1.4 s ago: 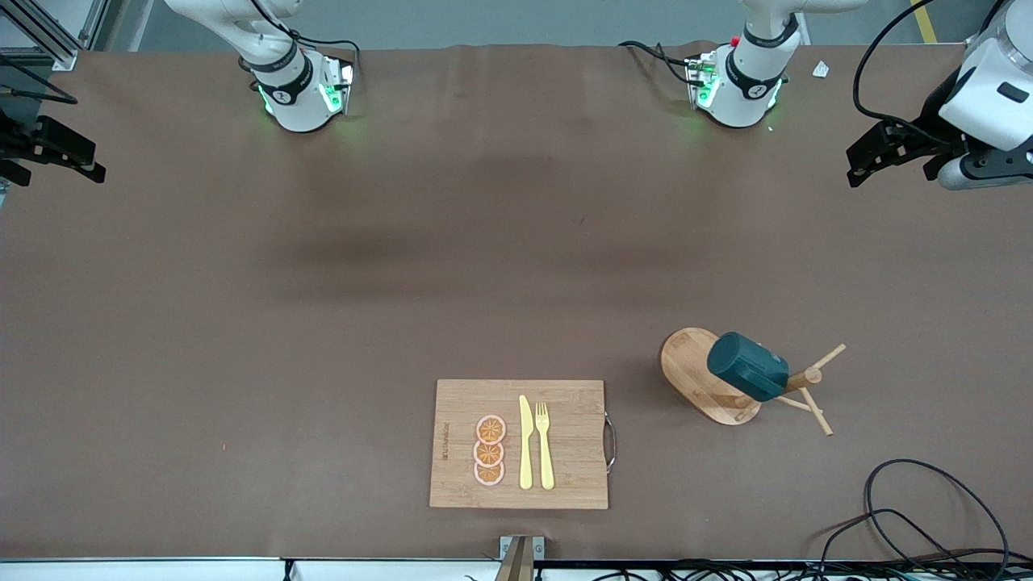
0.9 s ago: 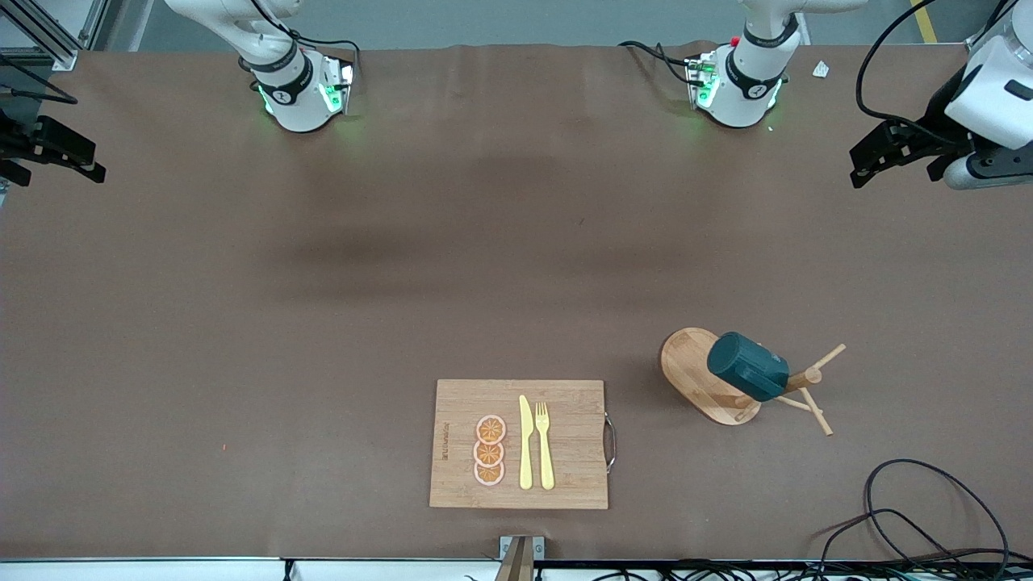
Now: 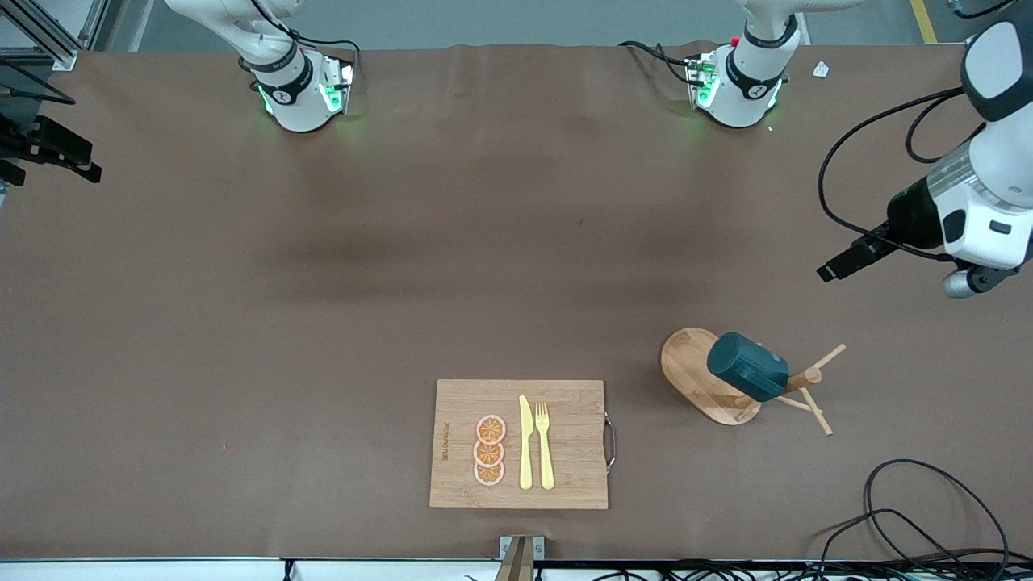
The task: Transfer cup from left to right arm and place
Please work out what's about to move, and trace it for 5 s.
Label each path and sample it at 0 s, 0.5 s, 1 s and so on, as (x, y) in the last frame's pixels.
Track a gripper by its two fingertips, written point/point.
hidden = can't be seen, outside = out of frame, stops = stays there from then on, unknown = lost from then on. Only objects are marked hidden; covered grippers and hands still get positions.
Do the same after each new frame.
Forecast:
dark teal cup: (747, 366) (747, 366) (747, 366) (747, 366) (747, 366) (747, 366) (747, 366) (747, 366) (747, 366) (747, 366) (721, 357)
robot's left gripper: (824, 275)/(863, 248) (801, 305)/(825, 268) (778, 324)/(790, 283) (778, 335)/(780, 293) (776, 345)/(771, 302) (771, 356)/(763, 313) (768, 365)/(755, 322) (762, 372)/(747, 329) (755, 381)/(740, 338) (746, 385)/(732, 344) (742, 385)/(729, 346)

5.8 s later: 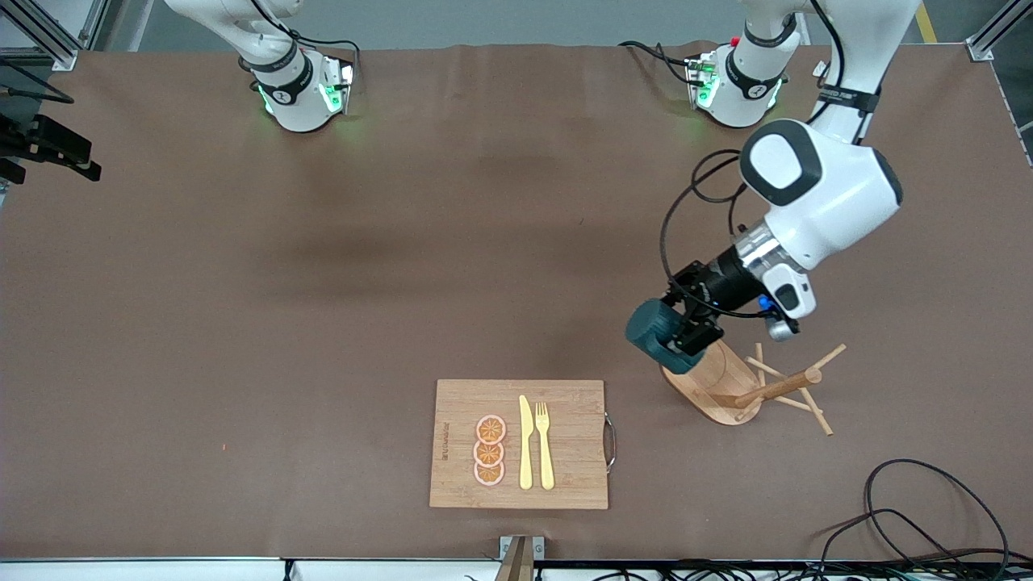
dark teal cup: (663, 336) (568, 309) (470, 330) (424, 328) (410, 303) (404, 281) (407, 269) (408, 260) (407, 250) stops
robot's left gripper: (658, 353)/(653, 316) (551, 319)/(560, 293) (440, 324)/(471, 318) (403, 322)/(442, 331) (389, 292)/(427, 307) (388, 272)/(423, 289) (394, 261)/(428, 276) (394, 257)/(428, 271) (393, 237)/(430, 253) (403, 209)/(443, 222) (438, 195)/(482, 193)
robot's right gripper: (26, 177)/(96, 174) (26, 177)/(97, 174) (26, 177)/(96, 174) (17, 179)/(88, 177) (50, 248)/(112, 248) (70, 265)/(131, 269) (168, 286)/(221, 295) (204, 290)/(252, 299) (241, 287)/(287, 296) (298, 285)/(344, 288) (319, 281)/(364, 277)

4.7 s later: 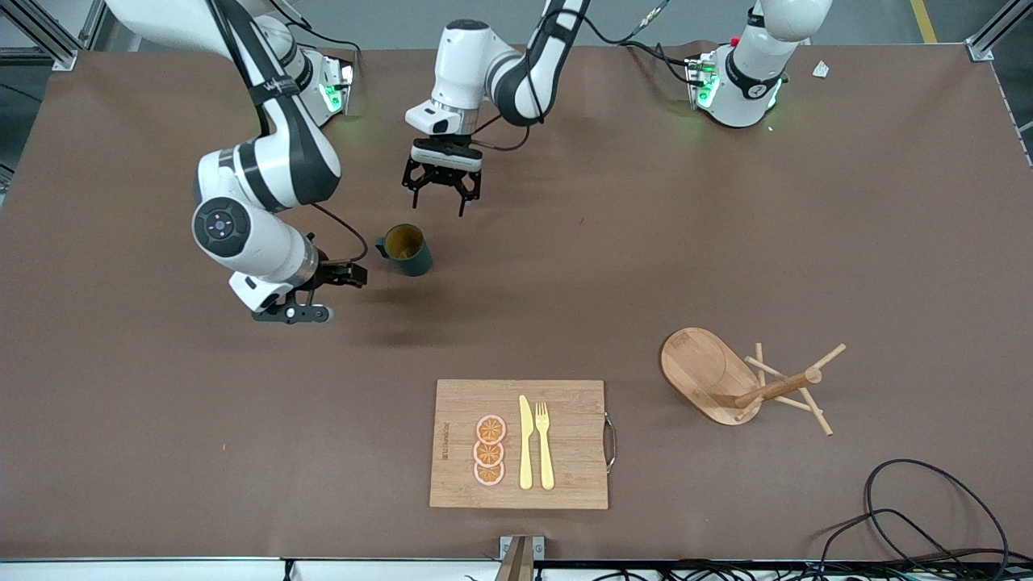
dark teal cup: (407, 250) (407, 250) (407, 250) (407, 250) (410, 255) (389, 259) (294, 279) (232, 287) (226, 289) stops
robot's left gripper: (415, 208)/(456, 216) (460, 194)/(506, 187) (555, 216)/(607, 203) (667, 248)/(724, 232) (784, 245)/(848, 230) (908, 219)/(978, 211) (921, 201)/(994, 197) (897, 188)/(971, 185) (905, 180)/(981, 179) (888, 188)/(957, 192) (877, 206)/(943, 213)
robot's right gripper: (312, 283)/(357, 283) (320, 279)/(365, 273) (350, 268)/(393, 257) (371, 261)/(406, 250) (387, 257)/(392, 256) (368, 260)/(370, 259) (264, 286)/(266, 285) (203, 293)/(205, 292) (198, 296)/(199, 295) (190, 303)/(204, 293) (138, 301)/(182, 282)

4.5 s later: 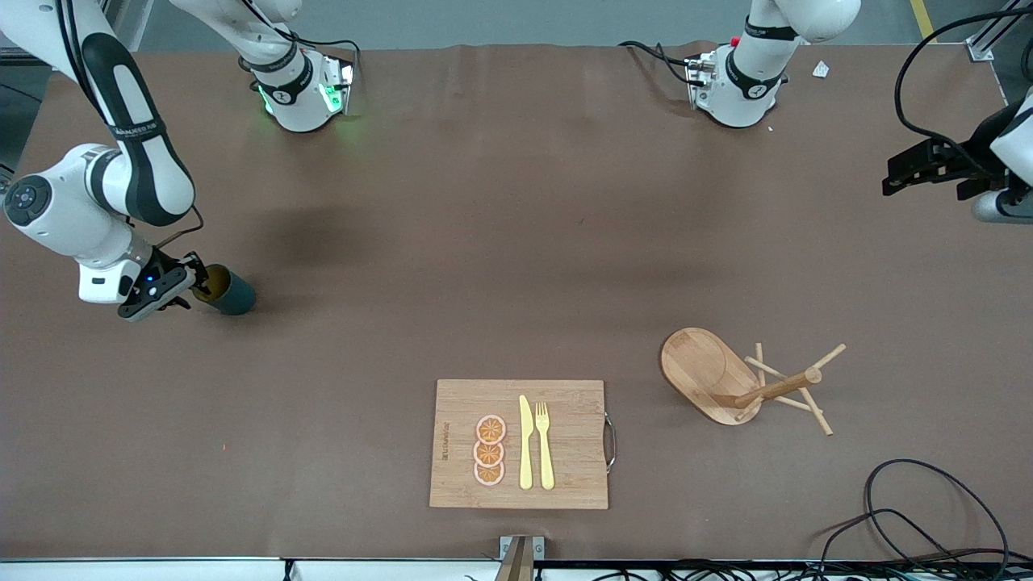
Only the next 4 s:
robot's left gripper: (886, 191)/(954, 194) (877, 207)/(943, 214) (882, 216)/(944, 226) (886, 220)/(943, 234) (891, 216)/(963, 230) (896, 189)/(969, 198) (881, 178)/(953, 183) (855, 168)/(928, 172) (856, 168)/(929, 172)
robot's right gripper: (187, 305)/(205, 292) (132, 300)/(178, 282) (114, 265)/(169, 262) (70, 239)/(133, 237) (71, 238)/(134, 237) (55, 190)/(121, 189) (46, 178)/(113, 177) (36, 178)/(106, 176) (34, 177)/(104, 175)

